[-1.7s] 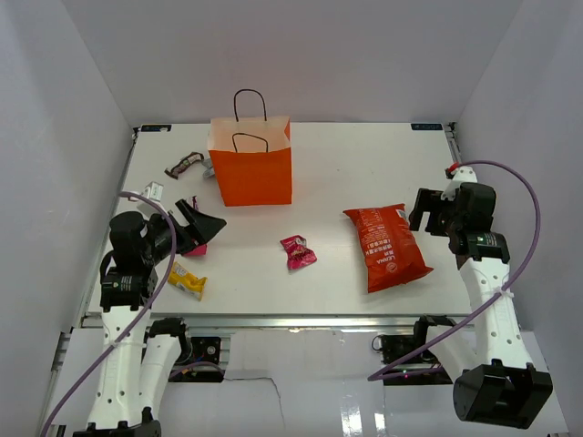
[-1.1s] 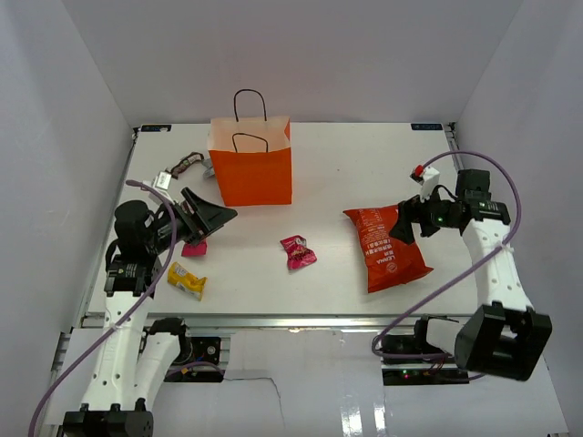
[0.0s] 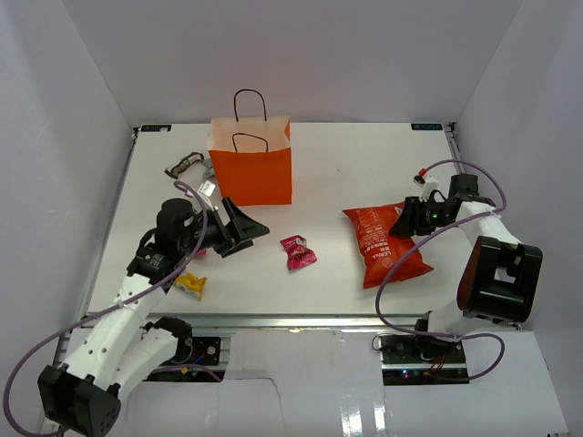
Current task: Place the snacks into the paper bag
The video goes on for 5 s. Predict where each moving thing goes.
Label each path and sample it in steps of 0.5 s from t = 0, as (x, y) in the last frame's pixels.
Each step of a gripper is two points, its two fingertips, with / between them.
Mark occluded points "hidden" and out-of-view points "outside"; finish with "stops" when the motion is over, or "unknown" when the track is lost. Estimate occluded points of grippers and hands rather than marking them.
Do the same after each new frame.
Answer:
large red chip bag: (385, 243) (381, 247) (376, 250) (372, 251) (368, 247) (340, 225) (316, 164) (300, 99) (300, 91) (287, 70) (273, 65)
robot's left gripper: (253, 241)/(268, 229) (304, 235)/(324, 222) (323, 229)/(342, 217) (331, 224)/(344, 215) (335, 217)/(336, 217) (326, 207)/(327, 207) (304, 139)/(305, 140) (282, 67)/(283, 68) (287, 57)/(287, 58) (262, 27)/(263, 27) (247, 12)/(248, 12)
robot's right gripper: (390, 232)/(399, 232) (387, 233)/(390, 232) (381, 241)/(382, 238) (376, 240)/(377, 237) (375, 240)/(377, 234) (376, 232)/(382, 218) (379, 227)/(386, 210) (377, 236)/(383, 221) stops

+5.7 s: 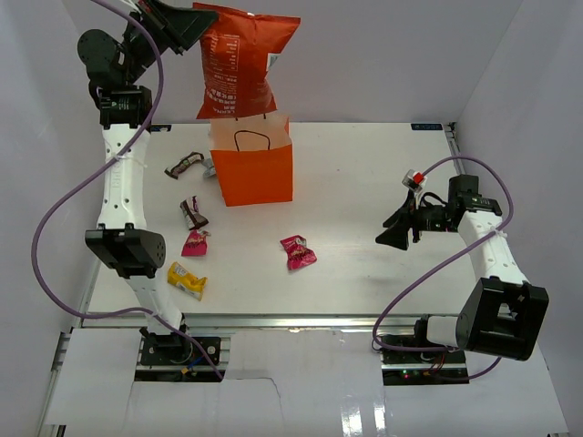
large red chip bag: (243, 64) (240, 85) (245, 111) (253, 138) (260, 160) stops
pink candy packet: (298, 252) (298, 252) (298, 252) (298, 252) (298, 252) (298, 252) (299, 248) (301, 242) (302, 234) (286, 115) (273, 113)
robot's left gripper: (214, 11)/(215, 11) (217, 41)/(217, 41) (230, 43)/(231, 43) (253, 54)/(253, 54) (251, 75)/(257, 73) (195, 81)/(220, 78) (180, 234)/(202, 217) (182, 284)/(195, 256) (185, 293)/(196, 265) stops
robot's right gripper: (375, 239)/(383, 225) (376, 238)/(383, 225) (375, 237)/(383, 224) (375, 237)/(383, 223) (373, 242)/(380, 228) (328, 259)/(339, 242) (290, 255)/(306, 244) (296, 251)/(302, 246) (306, 231)/(307, 228) (289, 109)/(290, 105) (270, 97)/(272, 95)

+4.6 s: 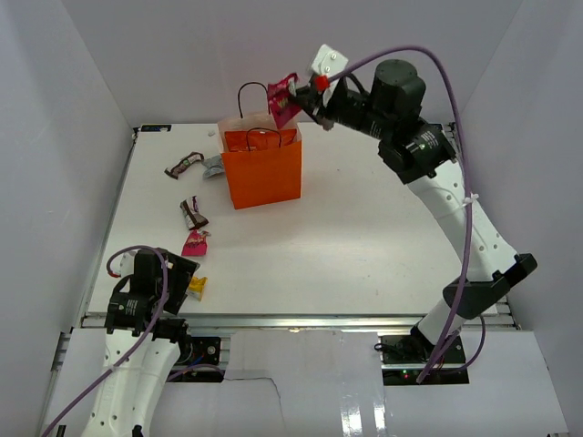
pink candy packet: (284, 100) (271, 114) (276, 137) (278, 143) stops
yellow snack packet: (187, 280) (187, 280) (187, 280) (187, 280) (187, 279) (186, 239) (195, 174) (220, 162) (245, 151) (260, 144) (260, 144)
robot's left gripper: (184, 293)/(196, 264) (184, 293)/(196, 265) (185, 296)/(198, 266) (188, 300)/(200, 274) (192, 286)/(196, 279) (190, 260)/(190, 260) (199, 146)/(199, 146) (234, 117)/(234, 117) (231, 108)/(251, 109) (181, 206)/(195, 189) (175, 214)/(194, 199)
robot's right gripper: (289, 97)/(291, 93) (271, 102)/(273, 99) (283, 130)/(301, 107) (337, 224)/(348, 202) (348, 239)/(358, 217) (351, 238)/(361, 217) (352, 238)/(362, 218) (355, 240)/(366, 221) stops

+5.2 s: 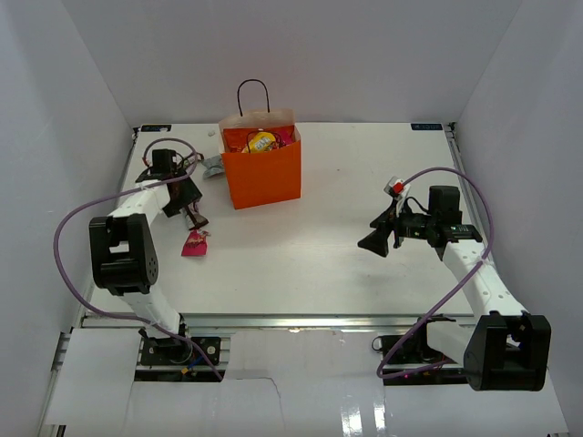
brown and white snack wrapper: (193, 213) (193, 212) (196, 137) (252, 109) (271, 134) stops
pink candy packet: (195, 243) (190, 240) (190, 240) (190, 240) (190, 240) (190, 240) (190, 241) (191, 241) (204, 245) (265, 271) (276, 279)
robot's left gripper: (178, 211)/(196, 199) (191, 211)/(193, 210) (188, 147)/(189, 147) (254, 101)/(256, 101) (242, 98)/(264, 103) (168, 202)/(185, 184) (183, 255)/(199, 245) (188, 242)/(201, 238) (204, 235)/(204, 235) (264, 271)/(265, 271) (282, 285)/(282, 285)
robot's right gripper: (358, 242)/(370, 225) (362, 240)/(374, 223) (363, 238)/(376, 222) (363, 240)/(375, 223) (364, 241)/(376, 224) (363, 241)/(376, 225) (363, 240)/(376, 227) (362, 240)/(375, 227) (353, 244)/(359, 223) (320, 277)/(303, 248) (290, 288)/(269, 261)

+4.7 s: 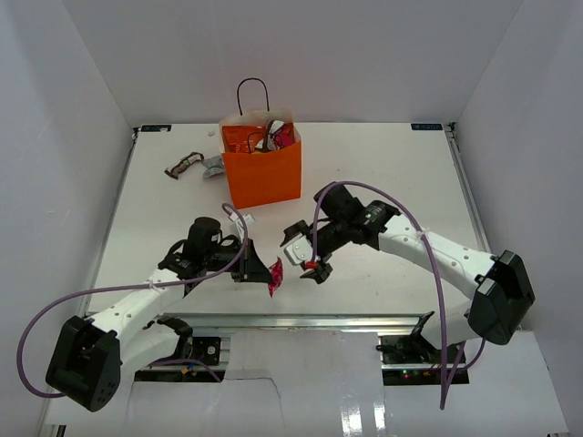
pink candy packet: (274, 276) (278, 281) (282, 286) (297, 271) (307, 151) (281, 98) (279, 119) (279, 134) (280, 139) stops
robot's left gripper: (275, 280)/(275, 280) (284, 284)/(284, 284) (282, 283)/(285, 283) (270, 255)/(279, 258) (222, 230)/(248, 229) (215, 232)/(241, 227) (215, 235)/(240, 227) (210, 212)/(233, 196) (189, 197)/(200, 174) (199, 175)/(213, 159) (208, 172)/(213, 168)
robot's right gripper: (299, 277)/(280, 248) (288, 287)/(273, 270) (287, 283)/(280, 276) (300, 277)/(297, 273) (319, 129)/(321, 124) (288, 99)/(291, 97) (277, 125)/(290, 114) (304, 114)/(321, 94) (346, 222)/(359, 204) (352, 230)/(365, 209) (352, 227)/(365, 208)

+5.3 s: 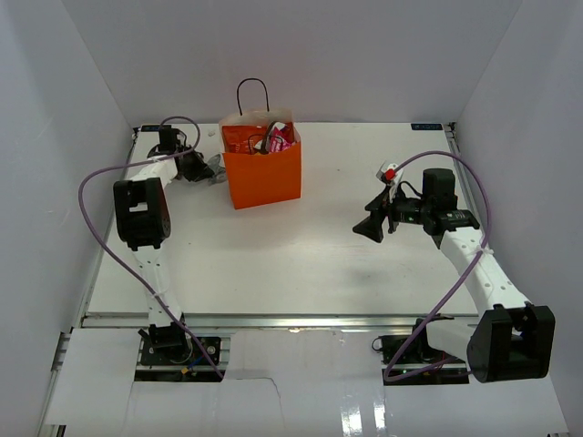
silver-gray snack packet: (217, 169) (217, 209) (232, 247) (262, 277) (263, 279) (266, 276) (266, 211) (268, 121) (264, 125) (243, 138) (244, 138)
robot's left gripper: (210, 175)/(212, 173) (199, 208)/(200, 207) (231, 256)/(232, 255) (255, 277)/(255, 276) (256, 279)/(257, 278) (256, 280)/(259, 276) (241, 237)/(253, 240) (214, 230)/(232, 233) (209, 236)/(228, 234) (204, 221)/(226, 208) (172, 186)/(190, 168)
robot's right gripper: (353, 228)/(365, 208) (345, 245)/(347, 221) (289, 279)/(291, 259) (254, 261)/(268, 256) (254, 261)/(259, 259) (255, 262)/(255, 261) (262, 212)/(262, 212) (266, 90)/(266, 89) (257, 108)/(258, 106) (286, 100)/(306, 84) (337, 216)/(345, 193)

